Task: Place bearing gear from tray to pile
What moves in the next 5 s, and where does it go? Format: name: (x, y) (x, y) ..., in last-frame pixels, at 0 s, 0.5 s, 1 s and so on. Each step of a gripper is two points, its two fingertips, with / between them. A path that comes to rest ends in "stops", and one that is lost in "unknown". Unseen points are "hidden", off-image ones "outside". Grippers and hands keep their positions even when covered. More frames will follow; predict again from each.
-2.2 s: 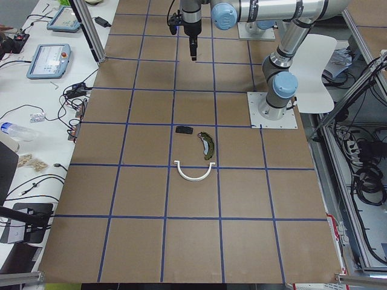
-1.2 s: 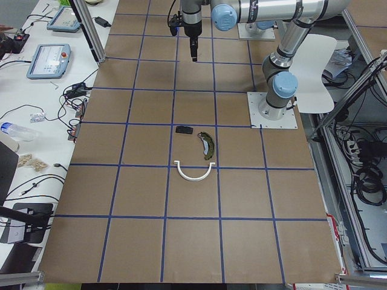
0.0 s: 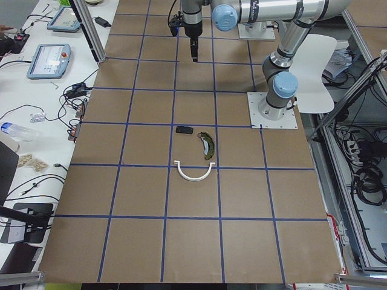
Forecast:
robot's right gripper: outside outside outside outside outside outside outside outside (183, 10)/(182, 8) (187, 35)/(186, 33) (194, 59)/(194, 57)

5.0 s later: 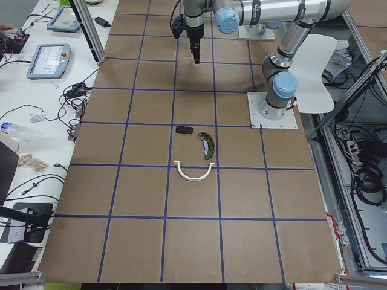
robot's left gripper: (197, 64)/(198, 52) (197, 64)/(198, 52) (197, 64)/(198, 52) (197, 64)/(198, 52) (196, 64)/(196, 52) (191, 63)/(190, 51) (187, 60)/(187, 49) (187, 64)/(188, 54) (188, 69)/(189, 59) (189, 71)/(190, 63) (190, 70)/(191, 63)
robot's right gripper: (194, 58)/(194, 55) (193, 65)/(193, 63) (186, 50)/(187, 42) (178, 20)/(178, 12) outside outside outside outside outside outside outside

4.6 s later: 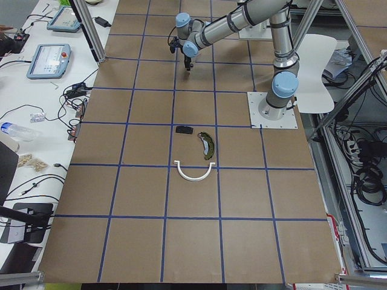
small black bearing gear: (192, 65) (190, 65) (188, 65) (186, 65) (180, 84) (174, 105) (171, 123) (178, 132) (184, 142) stops
robot's left gripper: (189, 71)/(190, 63) (190, 70)/(191, 63) (191, 68)/(191, 65) (185, 67)/(186, 65) (174, 79)/(174, 76) (172, 106)/(172, 103) (174, 130)/(175, 126) (182, 140)/(183, 136) (186, 143)/(186, 140) (187, 145)/(187, 140) (181, 142)/(183, 129)
robot's right gripper: outside outside (177, 1)/(177, 0) (179, 24)/(180, 23) (184, 50)/(185, 49) (188, 58)/(189, 57) (178, 49)/(182, 43) (173, 18)/(175, 10) outside outside outside

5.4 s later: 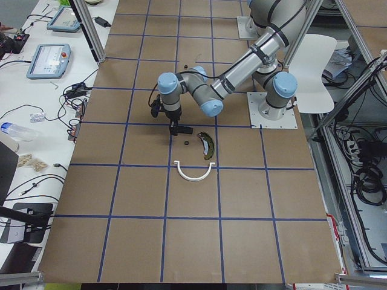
small black bearing gear: (186, 66) (186, 66) (186, 66) (186, 66) (186, 66) (186, 66) (186, 66) (186, 66) (183, 67) (179, 67) (175, 77)
robot's left gripper: (170, 121)/(172, 108) (169, 86)/(171, 74) (178, 69)/(180, 58) (182, 65)/(184, 55) (184, 71)/(186, 62) (185, 72)/(186, 64) (185, 72)/(186, 65) (185, 72)/(187, 65) (185, 71)/(187, 66) (184, 69)/(185, 66) (174, 74)/(175, 71)

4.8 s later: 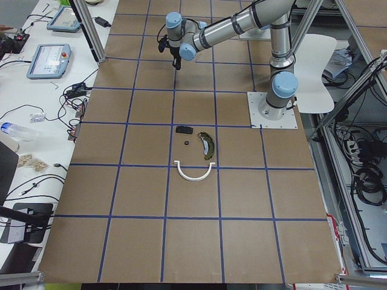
small black bearing gear: (177, 67) (173, 95) (170, 122) (171, 138) (175, 144) (178, 147) (180, 147) (182, 148) (184, 148) stops
robot's left gripper: (179, 70)/(179, 68) (168, 90)/(169, 87) (169, 125)/(170, 121) (176, 143)/(176, 139) (179, 147)/(180, 143) (182, 147)/(183, 143) (185, 148)/(186, 144) (185, 148)/(186, 144) (184, 151)/(185, 140) (172, 139)/(173, 125) (160, 94)/(160, 79)

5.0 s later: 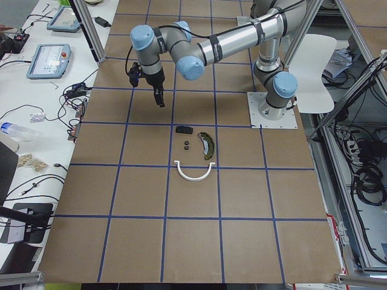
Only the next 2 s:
robot's left gripper: (161, 97)/(160, 83) (160, 58)/(162, 45) (169, 51)/(171, 39) (180, 53)/(182, 41) (186, 55)/(188, 42)

